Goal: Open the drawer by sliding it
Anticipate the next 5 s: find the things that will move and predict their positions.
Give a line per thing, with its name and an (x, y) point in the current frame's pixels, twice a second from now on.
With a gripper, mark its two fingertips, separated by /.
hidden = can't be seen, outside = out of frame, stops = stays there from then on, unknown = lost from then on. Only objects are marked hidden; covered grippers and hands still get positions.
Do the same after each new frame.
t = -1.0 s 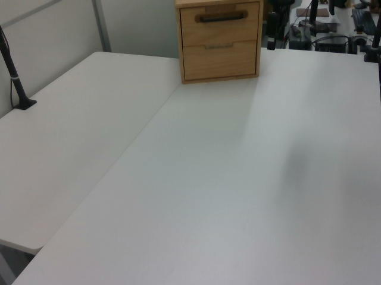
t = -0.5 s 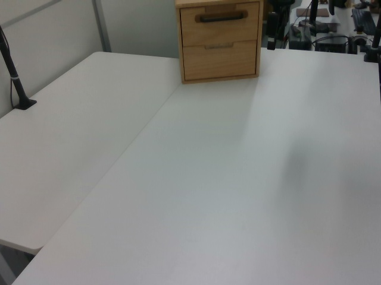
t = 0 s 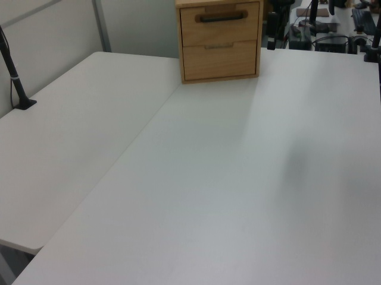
wooden drawer with black handle: (220, 24) (220, 24) (220, 24) (220, 24) (220, 24) (220, 24) (220, 24) (220, 24) (220, 25) (223, 30) (227, 38)
gripper: (279, 41)/(271, 50) (279, 41)/(271, 50) (271, 33)/(267, 44) (252, 17)/(253, 34) (239, 6)/(239, 27) (233, 8)/(233, 29) (233, 7)/(233, 19) (233, 12)/(233, 22) (232, 18)/(232, 22) (236, 26)/(236, 30) (245, 40)/(245, 44)

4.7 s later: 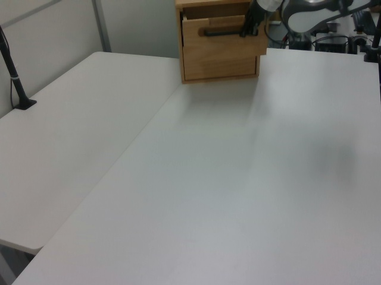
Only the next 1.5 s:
wooden drawer with black handle: (224, 33) (229, 43) (230, 46) (230, 46)
gripper: (240, 32)/(240, 36) (250, 47)/(250, 50) (264, 37)/(262, 50) (281, 51)/(270, 62)

